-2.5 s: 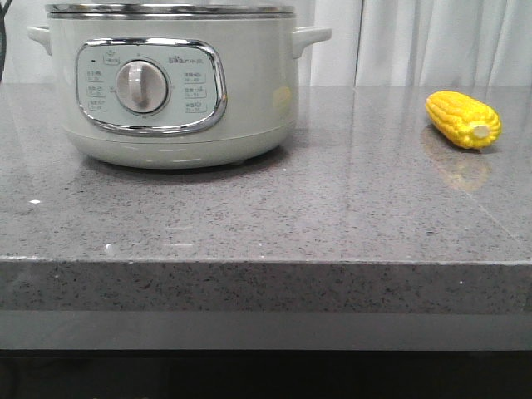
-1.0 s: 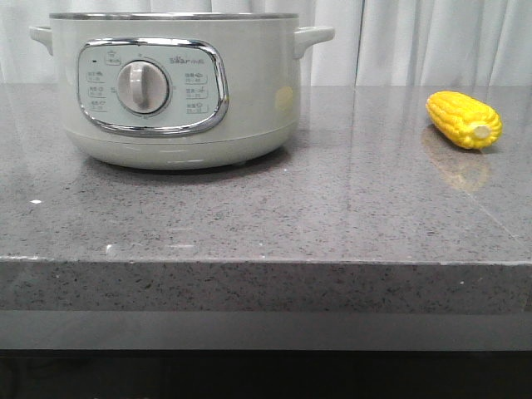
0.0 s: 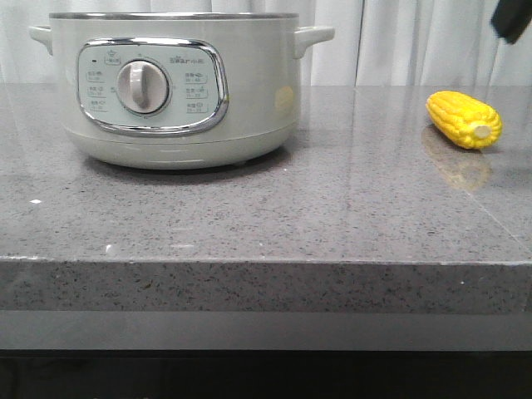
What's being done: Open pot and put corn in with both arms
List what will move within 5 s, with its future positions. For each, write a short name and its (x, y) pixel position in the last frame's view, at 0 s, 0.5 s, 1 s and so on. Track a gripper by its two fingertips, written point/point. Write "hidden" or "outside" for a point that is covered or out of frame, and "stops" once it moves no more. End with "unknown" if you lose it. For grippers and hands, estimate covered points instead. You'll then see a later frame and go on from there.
yellow corn cob: (463, 120) (463, 120) (463, 120) (457, 89) hidden hidden (194, 8) (176, 17) hidden hidden hidden
robot's right gripper: (504, 26)/outside (442, 78)/(495, 83) (430, 119)/(480, 121) (438, 110)/(471, 111) outside outside outside/(213, 5) (189, 41)/(225, 43) outside outside outside

